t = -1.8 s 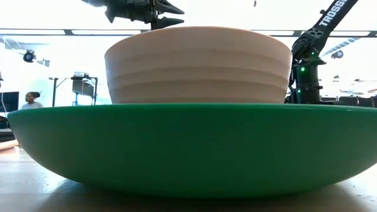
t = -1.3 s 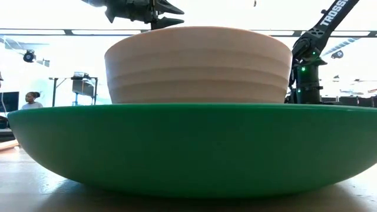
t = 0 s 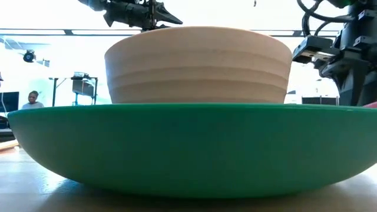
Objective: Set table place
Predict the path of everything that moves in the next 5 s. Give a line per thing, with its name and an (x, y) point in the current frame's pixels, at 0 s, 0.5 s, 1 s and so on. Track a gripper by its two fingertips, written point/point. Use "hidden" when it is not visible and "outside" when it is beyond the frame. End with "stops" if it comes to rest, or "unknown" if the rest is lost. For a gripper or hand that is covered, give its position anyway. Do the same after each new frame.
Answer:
metal spoon with wooden handle: (20, 142) (20, 142) (20, 142) (20, 142) (20, 142) (20, 142) (20, 142) (20, 142) (20, 142) (24, 133) (42, 89)
red cup: (372, 127) hidden (366, 141) stops
robot's left gripper: (179, 26)/(179, 21) (187, 14)/(187, 8) outside outside (182, 8)/outside (101, 57)/(107, 53) (38, 100)/(48, 98) (11, 123)/(23, 122) outside/(12, 143) outside/(9, 150) (7, 143)/(8, 143)
robot's right gripper: (352, 116)/(356, 117) (339, 136)/(344, 137) (365, 156)/(373, 159) (344, 141)/(358, 148) (340, 117)/(363, 126) (347, 85)/(367, 89) (349, 82)/(369, 86) (351, 86)/(370, 89) (353, 86)/(372, 89) (354, 87)/(373, 90) (363, 89)/outside

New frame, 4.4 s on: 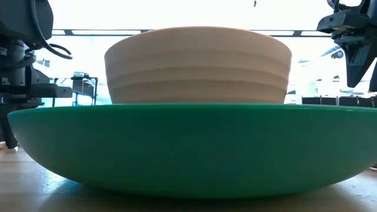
metal spoon with wooden handle: (20, 142) (39, 98) (57, 53) (87, 17) (138, 34) (147, 67) (151, 72) stops
robot's left gripper: outside/(10, 151) (4, 149)/(7, 149) (53, 61)/(52, 59) (75, 37)/(71, 35) (135, 43)/(132, 42) (141, 68)/(132, 65) (147, 58)/(136, 54) outside outside outside outside
robot's right gripper: (353, 87)/(373, 90) (359, 88)/outside (364, 84)/outside (353, 68)/(373, 76) (336, 53)/(353, 62) (332, 52)/(347, 61) (326, 52)/(340, 61) stops

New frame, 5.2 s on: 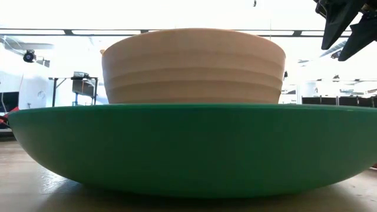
robot's left gripper: outside outside (93, 13)/(90, 5) (80, 12)/(74, 3) (77, 15)/(70, 7) (82, 36)/(76, 29) (80, 42)/(73, 35) stops

